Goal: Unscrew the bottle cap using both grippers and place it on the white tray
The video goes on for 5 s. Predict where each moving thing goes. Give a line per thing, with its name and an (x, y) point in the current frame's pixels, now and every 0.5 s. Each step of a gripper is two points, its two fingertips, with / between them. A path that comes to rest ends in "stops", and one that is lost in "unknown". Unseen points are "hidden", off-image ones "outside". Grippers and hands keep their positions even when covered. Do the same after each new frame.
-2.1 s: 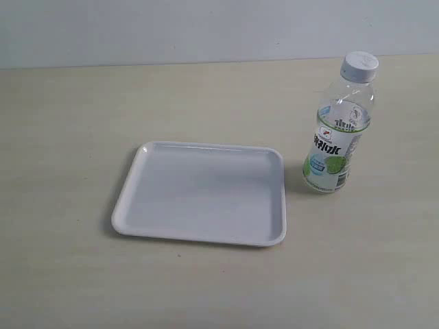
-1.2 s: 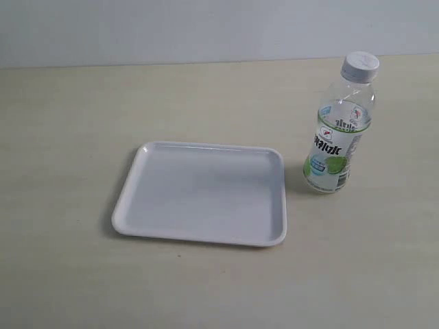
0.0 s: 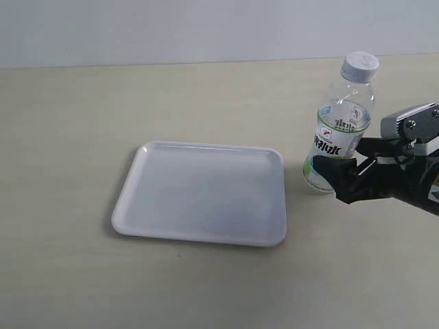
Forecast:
clear plastic bottle with green label: (339, 133) (336, 133) (333, 135) (331, 139) (334, 143) (334, 146) stops
white bottle cap: (359, 67) (356, 66) (352, 68) (344, 73) (339, 75) (337, 79) stops
robot's left gripper: outside outside outside outside outside outside outside outside outside (312, 44)/(366, 72) (322, 36)/(375, 62)
robot's right gripper: (313, 163)/(353, 147) (302, 153)/(338, 135) (303, 146)/(329, 132) (303, 157)/(327, 136) (310, 161)/(334, 138) (311, 166)/(334, 141) (312, 166)/(334, 141) (312, 165)/(335, 142) (312, 168)/(334, 143) stops

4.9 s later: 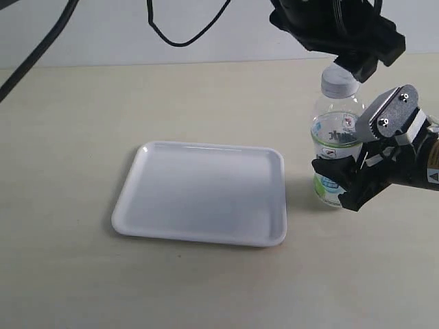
clear plastic bottle with green label: (336, 147) (336, 147) (336, 147) (336, 147) (336, 147) (336, 147) (335, 148) (334, 149) (332, 151) (331, 153) (327, 157)
white bottle cap: (340, 82) (340, 82) (340, 82) (340, 82) (340, 82) (340, 82) (337, 82) (333, 82) (332, 83) (333, 84) (324, 97)
robot's left gripper: (320, 37)/(373, 65) (322, 49)/(370, 72) (318, 61)/(365, 84) (321, 59)/(368, 81) (327, 61)/(376, 81) (332, 64)/(368, 78) (327, 69)/(367, 75) (316, 86)/(361, 73) (303, 70)/(366, 94) (358, 22)/(349, 89) (367, 36)/(334, 92)
robot's right gripper: (312, 169)/(334, 144) (312, 168)/(334, 143) (312, 168)/(334, 144) (312, 168)/(334, 144) (312, 168)/(334, 144) (312, 168)/(334, 144) (312, 168)/(334, 143) (311, 169)/(332, 143) (308, 172)/(329, 146) (307, 174)/(327, 148) (305, 182)/(322, 151)

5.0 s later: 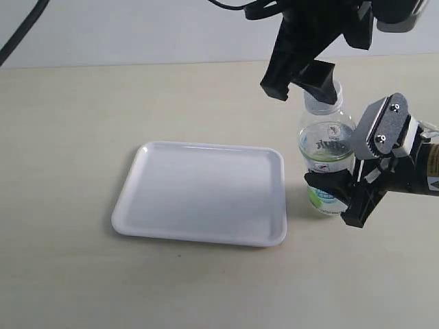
robot's left gripper: (367, 36)/(334, 92) (348, 57)/(311, 108) (348, 62)/(313, 109) (350, 63)/(315, 110) (349, 66)/(315, 111) (343, 77)/(318, 111) (334, 77)/(326, 113) (330, 77)/(332, 113) (325, 71)/(343, 101) (332, 12)/(342, 90) (357, 47)/(310, 106)

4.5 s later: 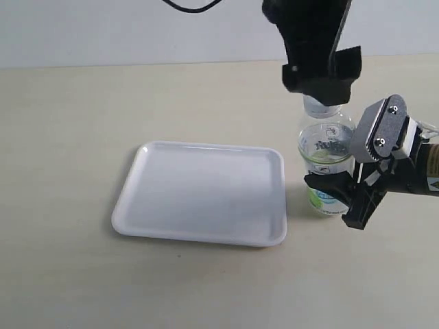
white bottle cap: (322, 99) (321, 101) (320, 103) stops
robot's left gripper: (332, 12)/(342, 90) (357, 47)/(310, 106) (358, 61)/(305, 108) (345, 79)/(292, 121) (337, 85)/(301, 113) (336, 85)/(302, 114) (335, 85)/(306, 117) (336, 83)/(305, 119) (337, 75)/(306, 112) stops

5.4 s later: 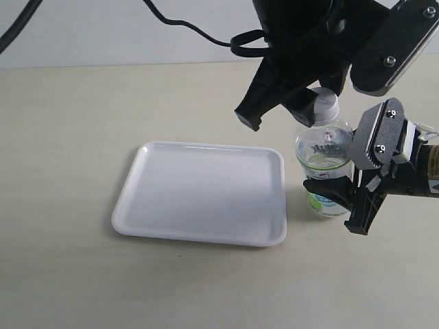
robot's left gripper: (338, 83)/(310, 116) (331, 82)/(315, 118) (318, 81)/(323, 116) (310, 83)/(336, 110) (307, 79)/(346, 93) (309, 85)/(349, 97) (328, 53)/(349, 110) (364, 54)/(329, 113) (355, 68)/(307, 113) (351, 71)/(309, 109) (347, 86)/(309, 120)

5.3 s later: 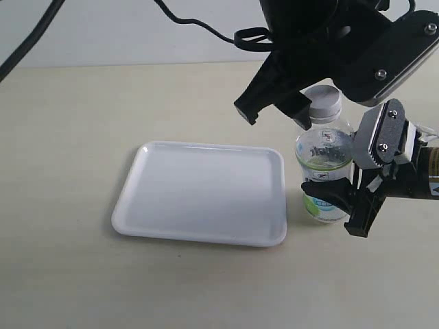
clear plastic bottle with green label: (325, 165) (325, 165) (325, 165) (325, 165) (325, 165) (326, 166) (327, 164) (333, 151) (339, 141) (342, 138) (342, 138)
white bottle cap: (322, 104) (323, 103) (324, 102) (323, 102) (323, 102) (323, 102) (334, 95) (332, 58) (300, 48) (229, 97) (185, 134)
robot's left gripper: (350, 81)/(308, 119) (350, 78)/(308, 116) (345, 78)/(312, 110) (335, 76)/(322, 113) (320, 78)/(338, 110) (316, 90)/(357, 104) (327, 94)/(376, 92) (352, 43)/(402, 41) (297, 24)/(333, 40) (233, 91)/(257, 107) (184, 151)/(206, 166)
robot's right gripper: (301, 189)/(315, 156) (301, 189)/(315, 156) (301, 189)/(315, 156) (301, 189)/(315, 156) (301, 190)/(315, 156) (301, 190)/(314, 157) (300, 192)/(313, 159) (302, 184)/(318, 154) (311, 165)/(336, 145) stops

